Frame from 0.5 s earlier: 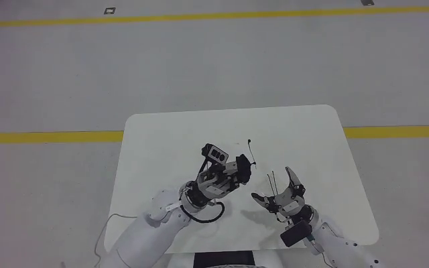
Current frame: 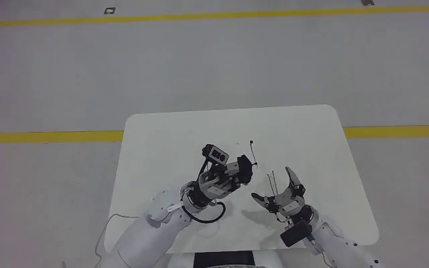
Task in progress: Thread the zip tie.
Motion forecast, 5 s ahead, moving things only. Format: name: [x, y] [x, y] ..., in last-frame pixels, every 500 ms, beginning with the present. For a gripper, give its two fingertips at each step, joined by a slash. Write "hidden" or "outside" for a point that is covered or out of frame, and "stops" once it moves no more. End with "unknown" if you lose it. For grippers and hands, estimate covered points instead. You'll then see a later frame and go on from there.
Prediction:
black zip tie: [253, 155] [251, 154] [248, 153] [245, 153] [245, 153] [245, 153] [245, 153] [244, 155] [244, 155] [243, 157] [249, 163]
right gripper: [251, 194]/[287, 167] [249, 190]/[286, 160] [247, 185]/[285, 153] [245, 181]/[284, 145] [245, 175]/[278, 144] [245, 170]/[271, 142] [245, 166]/[262, 147] [247, 163]/[256, 151] [246, 162]/[252, 153] [246, 160]/[249, 155] [248, 160]/[250, 157]

